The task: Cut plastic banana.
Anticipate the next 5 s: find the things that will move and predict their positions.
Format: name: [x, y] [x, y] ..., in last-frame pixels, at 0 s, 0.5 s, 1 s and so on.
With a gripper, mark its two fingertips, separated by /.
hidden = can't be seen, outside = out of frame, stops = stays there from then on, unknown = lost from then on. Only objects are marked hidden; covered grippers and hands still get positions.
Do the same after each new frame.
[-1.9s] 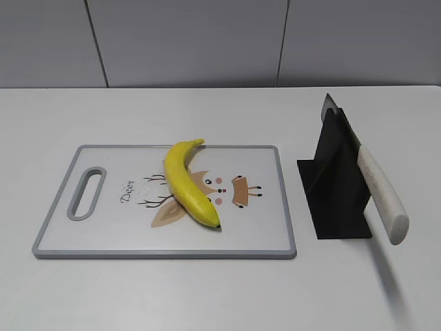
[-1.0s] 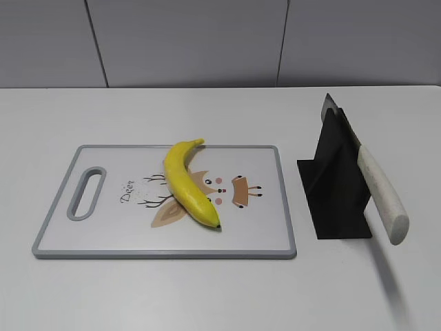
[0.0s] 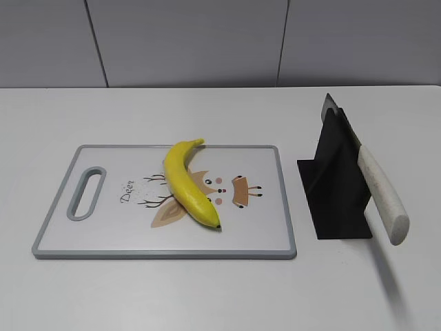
white-handled knife: [360, 160] [360, 160] [360, 160] [360, 160] [360, 160] [360, 160] [361, 159] [372, 146] [370, 126] [341, 106] [320, 83]
robot's right gripper: outside outside outside [426, 152]/outside [376, 182]/[416, 180] [355, 204]/[393, 203] [361, 206]/[376, 206] [374, 174]/[389, 175] [391, 146]/[406, 146] [365, 137]/[374, 131] [351, 108]/[358, 100]

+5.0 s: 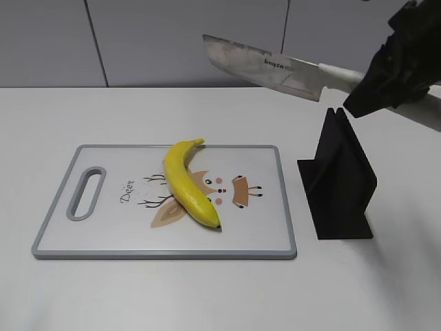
white-handled knife: [320, 83] [291, 87] [264, 95] [242, 100] [232, 97] [226, 106] [224, 131] [223, 150] [222, 159] [222, 145] [234, 115]
robot's left gripper: outside outside [70, 33]/[81, 76] [135, 84]/[134, 120] [140, 98]/[140, 111] [140, 109]/[140, 112] [146, 137]/[146, 137] [156, 176]/[156, 176] [156, 176]/[156, 176] [153, 155]/[152, 168] [141, 97]/[145, 134]
robot's right gripper: [351, 108]/[358, 100] [321, 107]/[325, 99] [302, 109]/[303, 101] [284, 116]/[284, 108] [274, 111]/[273, 103] [268, 118]/[267, 110] [265, 146]/[264, 138] [265, 179]/[264, 172] [266, 176]/[265, 169] [263, 156]/[261, 149] [270, 134]/[269, 127]

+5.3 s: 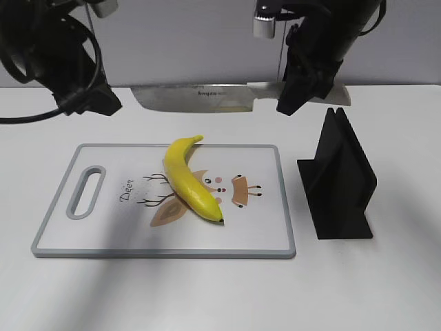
white-handled knife: [241, 97] [271, 50] [312, 20] [345, 56] [360, 100] [365, 106] [369, 112] [371, 114] [367, 121] [360, 132] [357, 137]
robot's left gripper: [101, 79]/[117, 114] [11, 94]/[41, 122] outside outside outside stops
robot's right gripper: [282, 111]/[283, 103] [299, 71]/[305, 65] [328, 35]/[340, 32] [361, 82]/[375, 80] [365, 145]/[379, 145] [377, 142]/[392, 143] [371, 142]/[386, 143] [369, 144]/[384, 145] [368, 149]/[383, 150] [359, 164]/[373, 164] [342, 170]/[391, 168]

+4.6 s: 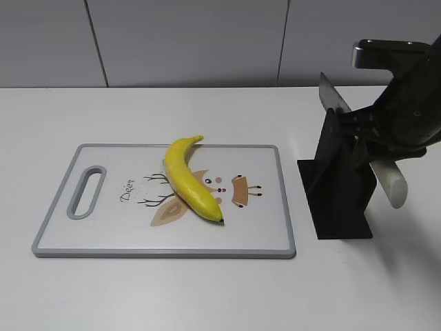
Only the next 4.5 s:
white-handled knife: [359, 134] [357, 137] [354, 140] stops
robot's right gripper: [359, 164]/[373, 164] [343, 170]/[395, 168] [386, 165]/[439, 156] outside outside outside stops

